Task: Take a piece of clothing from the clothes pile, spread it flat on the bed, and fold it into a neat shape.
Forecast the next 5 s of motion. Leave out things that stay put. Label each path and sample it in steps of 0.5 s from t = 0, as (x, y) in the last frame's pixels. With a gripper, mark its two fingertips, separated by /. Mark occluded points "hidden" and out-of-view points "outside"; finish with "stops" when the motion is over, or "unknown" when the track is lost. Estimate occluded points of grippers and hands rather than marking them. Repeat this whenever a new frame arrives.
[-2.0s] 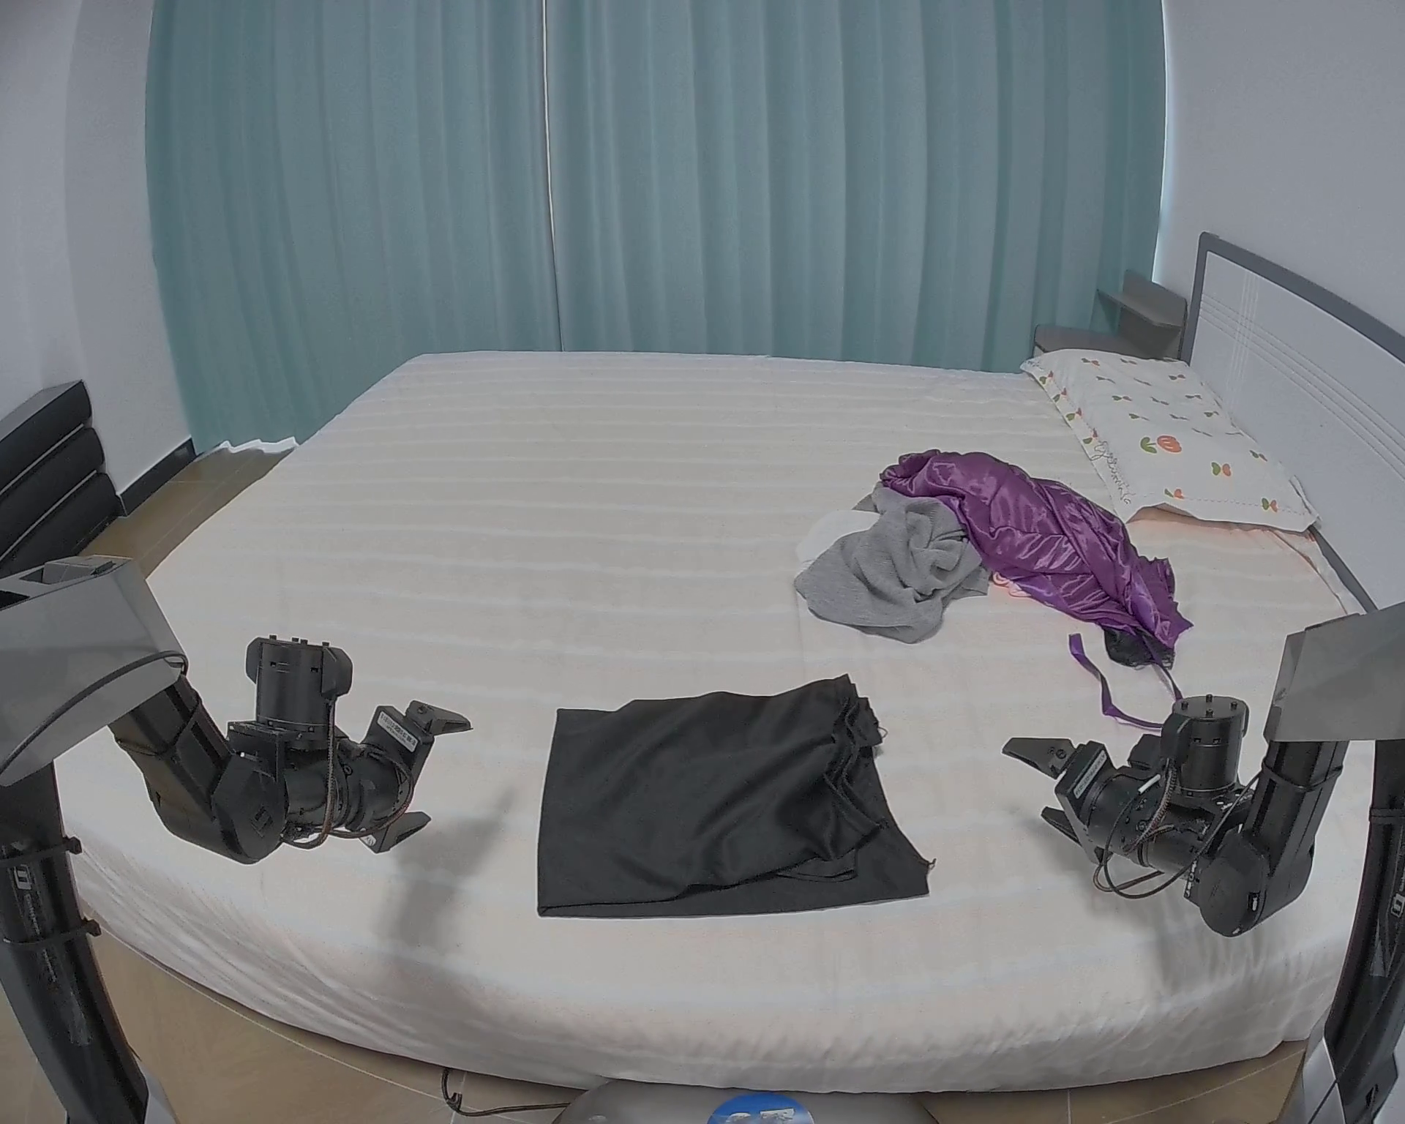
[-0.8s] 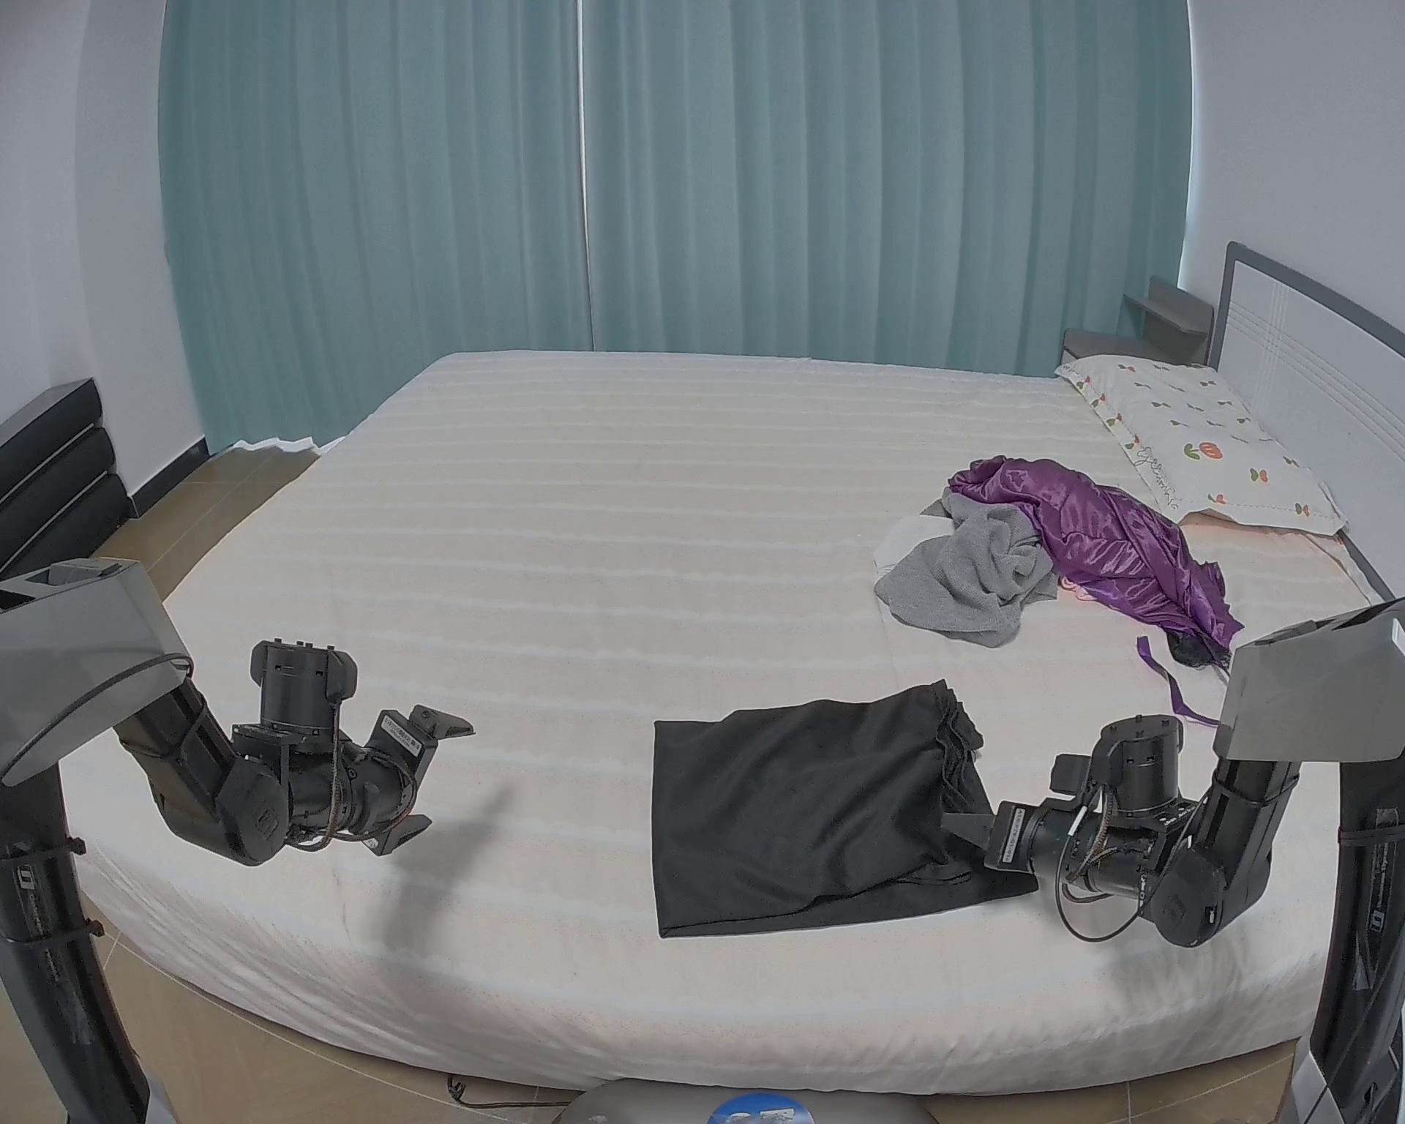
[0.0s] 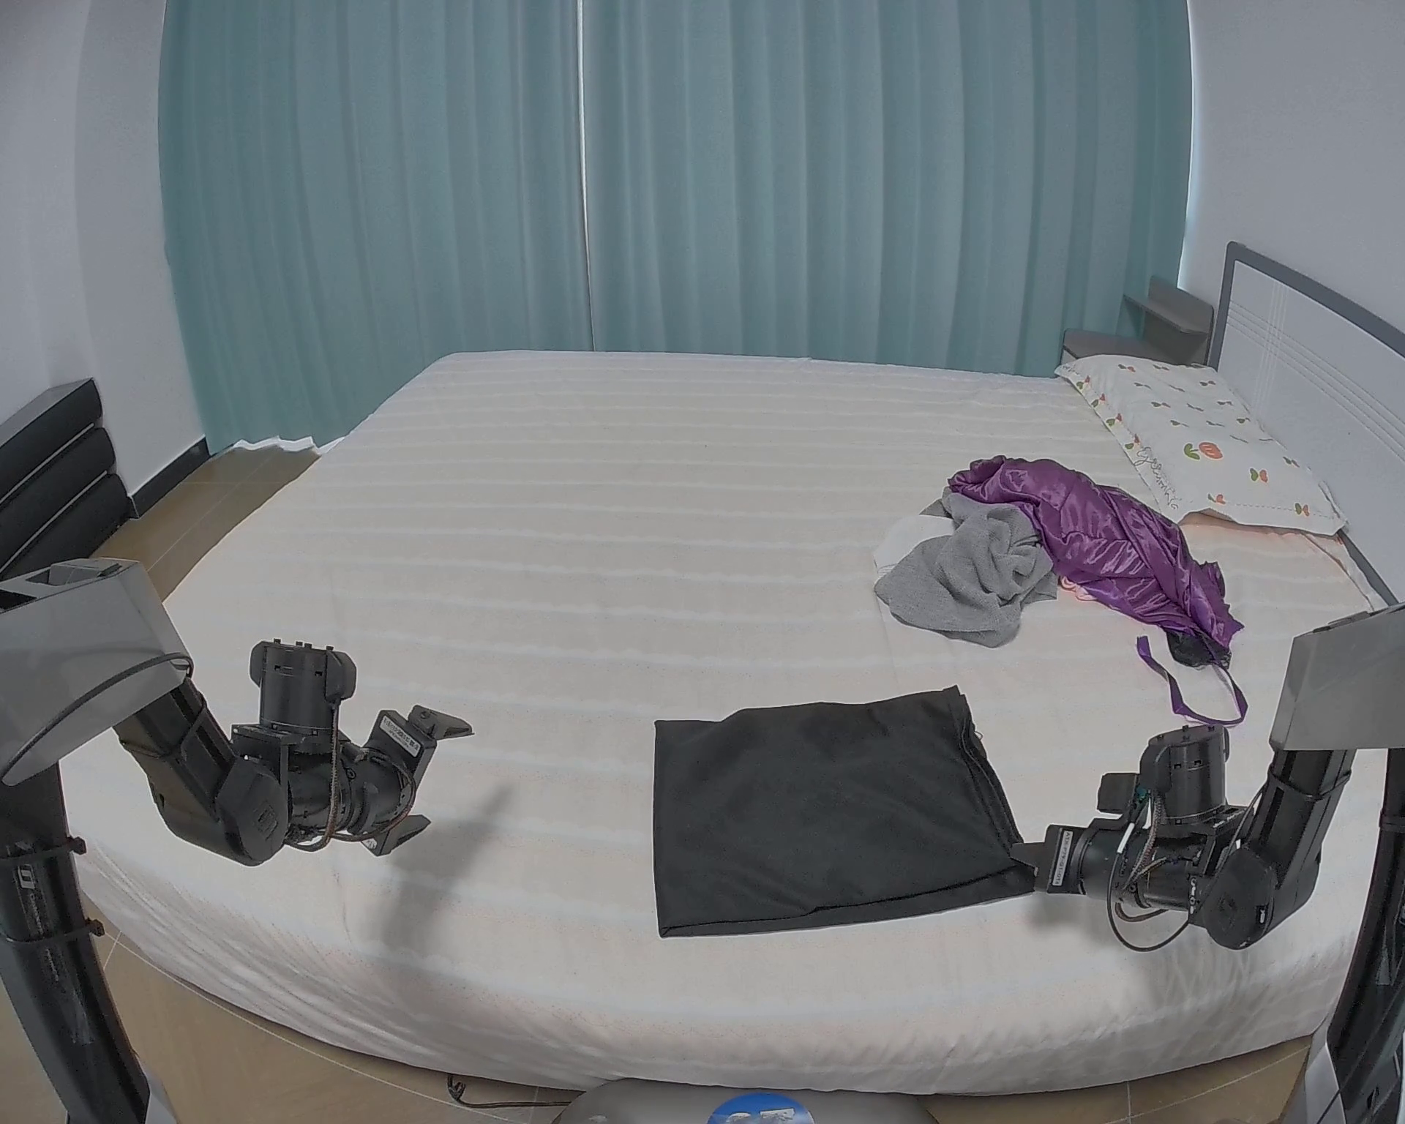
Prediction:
robot's right gripper: (1017, 850)/(1021, 850) (989, 842)/(1054, 848) (953, 712)/(1017, 744) (927, 679)/(975, 716) (964, 690)/(967, 693) (971, 685)/(981, 696) (962, 720)/(1010, 769) (985, 809)/(1031, 828) (1030, 841)/(1033, 842) (1041, 852)/(1044, 853) (1033, 849)/(1067, 853)

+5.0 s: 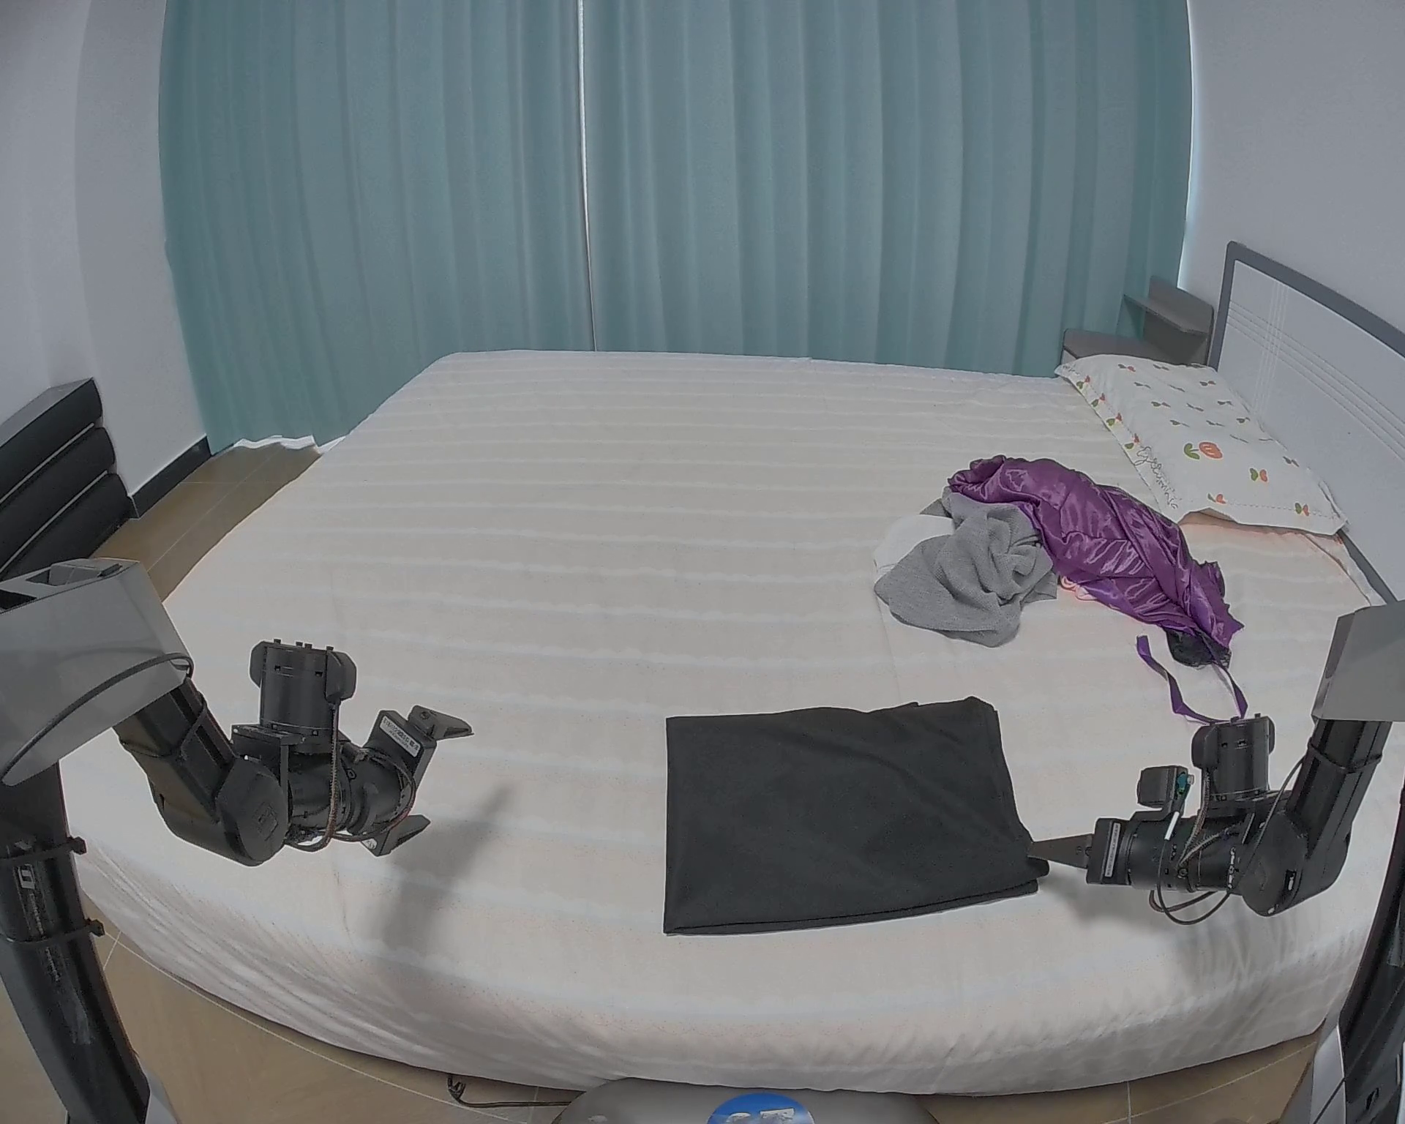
black folded garment: (845, 817) (845, 817) (846, 816) (847, 814) (847, 811) (846, 796) (836, 785) (773, 787) (760, 792) stops
robot's left gripper: (426, 816)/(466, 728) (426, 816)/(466, 729) (426, 816)/(466, 729) (425, 817)/(466, 729) (425, 817)/(466, 730) (435, 817)/(476, 731) (456, 812)/(501, 729) (493, 804)/(550, 730) (550, 799)/(624, 747) (580, 789)/(632, 753) (604, 780)/(609, 777)
robot's right gripper: (1033, 849)/(1067, 853) (985, 723)/(1041, 756) (953, 697)/(982, 720) (972, 701)/(976, 704) (981, 662)/(1026, 715) (1038, 735)/(1073, 796) (1066, 731)/(1093, 798) (1067, 739)/(1094, 806) (1061, 741)/(1086, 809) (1055, 747)/(1080, 814) (1047, 754)/(1072, 821)

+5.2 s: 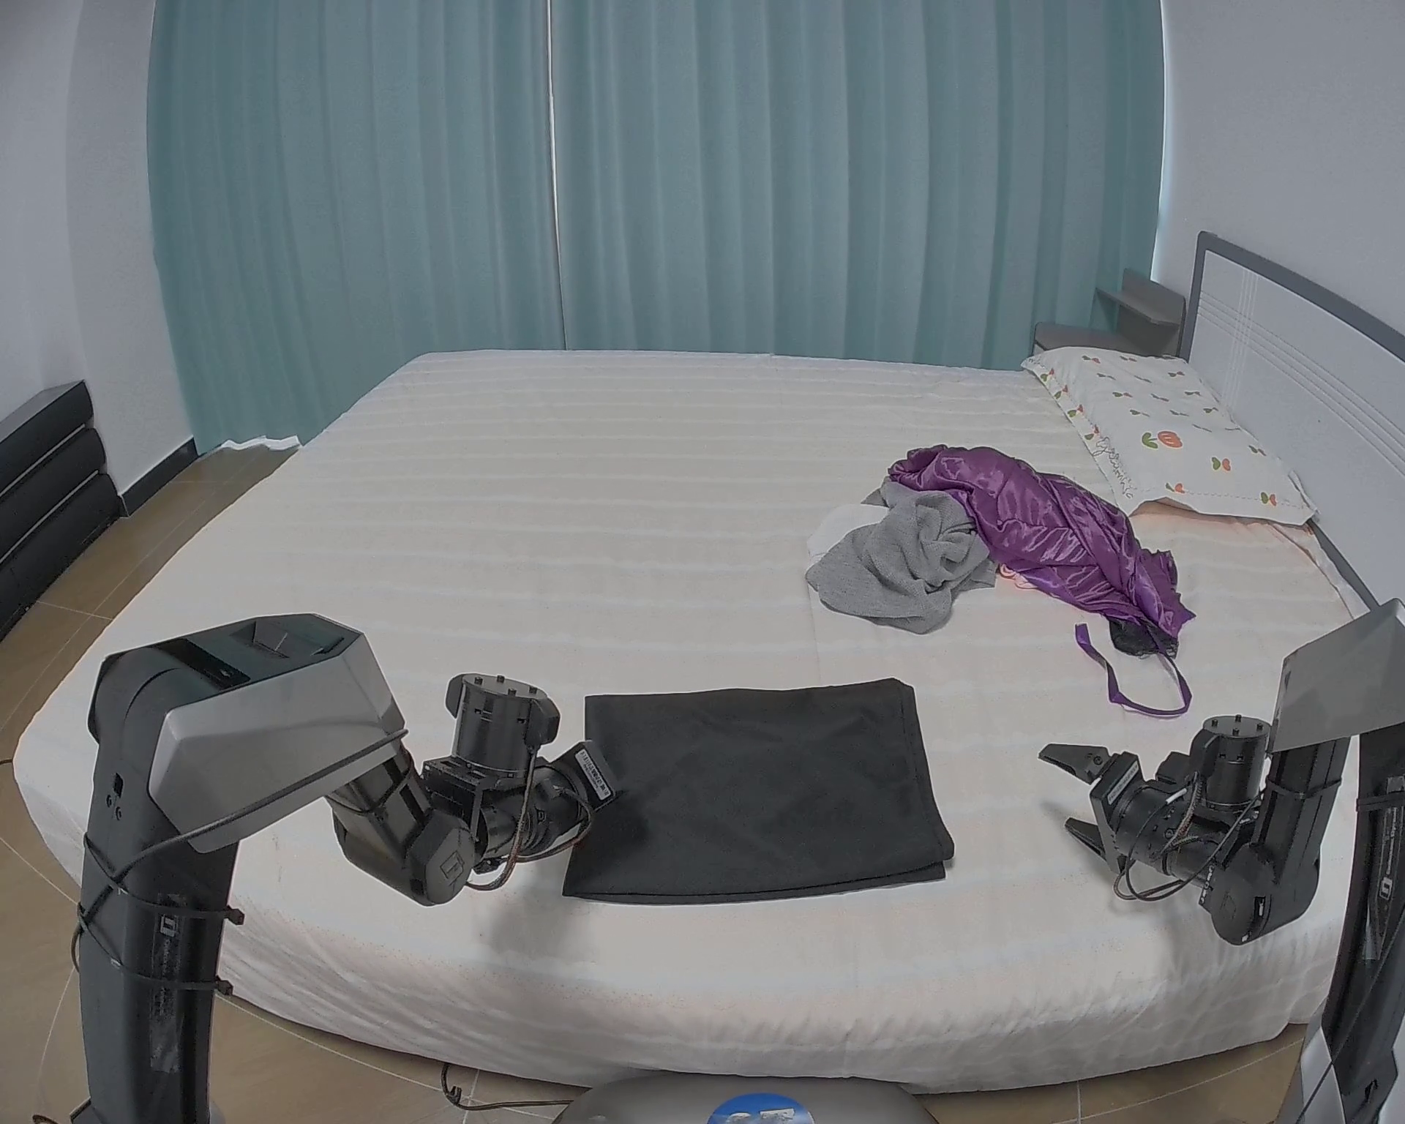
black folded garment: (755, 795) (759, 795) (754, 796) (740, 799) (724, 799) stops
robot's left gripper: (603, 782)/(609, 778) (600, 781)/(605, 777) (584, 763)/(589, 758) (566, 756)/(570, 751) (547, 747)/(551, 742) (544, 745)/(548, 740) (541, 763)/(562, 741) (511, 777)/(562, 701) (453, 717)/(498, 634) (345, 578)/(401, 488) (149, 555)/(211, 467)
robot's right gripper: (1045, 754)/(1070, 823) (1039, 761)/(1065, 829) (1039, 763)/(1064, 831) (1038, 763)/(1064, 830) (1038, 763)/(1064, 831) (1039, 763)/(1064, 831) (1038, 763)/(1064, 831) (1038, 762)/(1064, 830) (1069, 715)/(1096, 785) (1167, 587)/(1202, 643) (1286, 707)/(1325, 704)

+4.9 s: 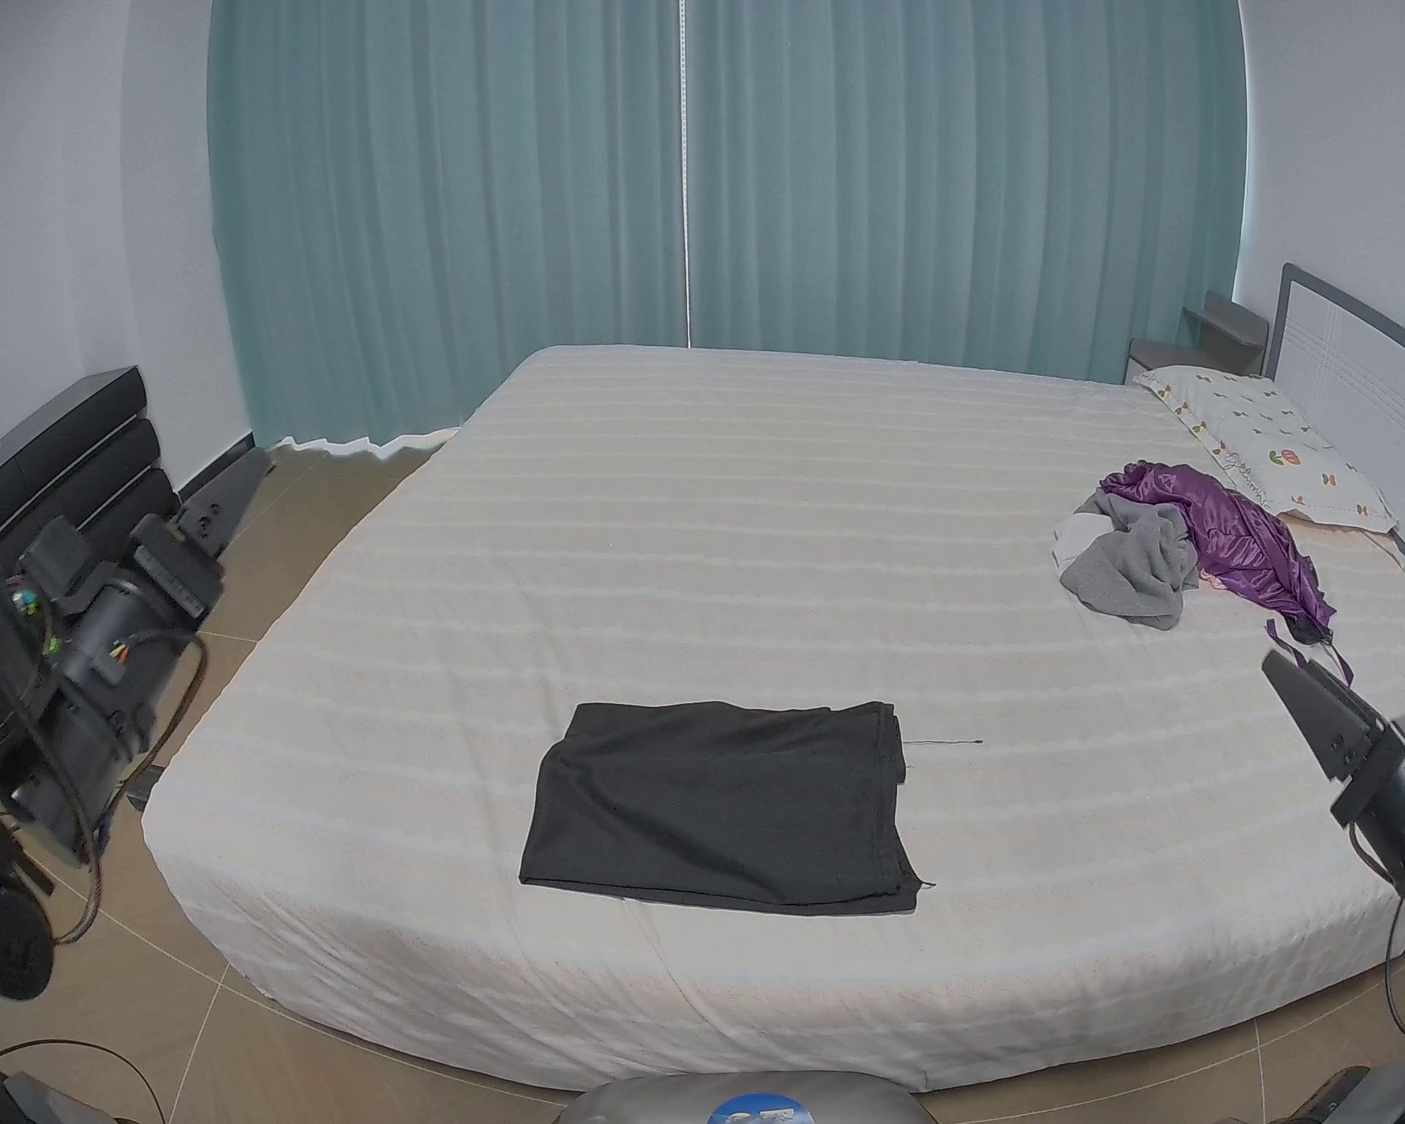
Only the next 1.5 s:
robot's left gripper: (196, 549)/(259, 457) outside/(16, 589) outside (35, 917)/(116, 939)
robot's right gripper: (1270, 658)/(1307, 671) (1343, 835)/(1391, 783) (1403, 872)/outside (1326, 938)/(1401, 890)

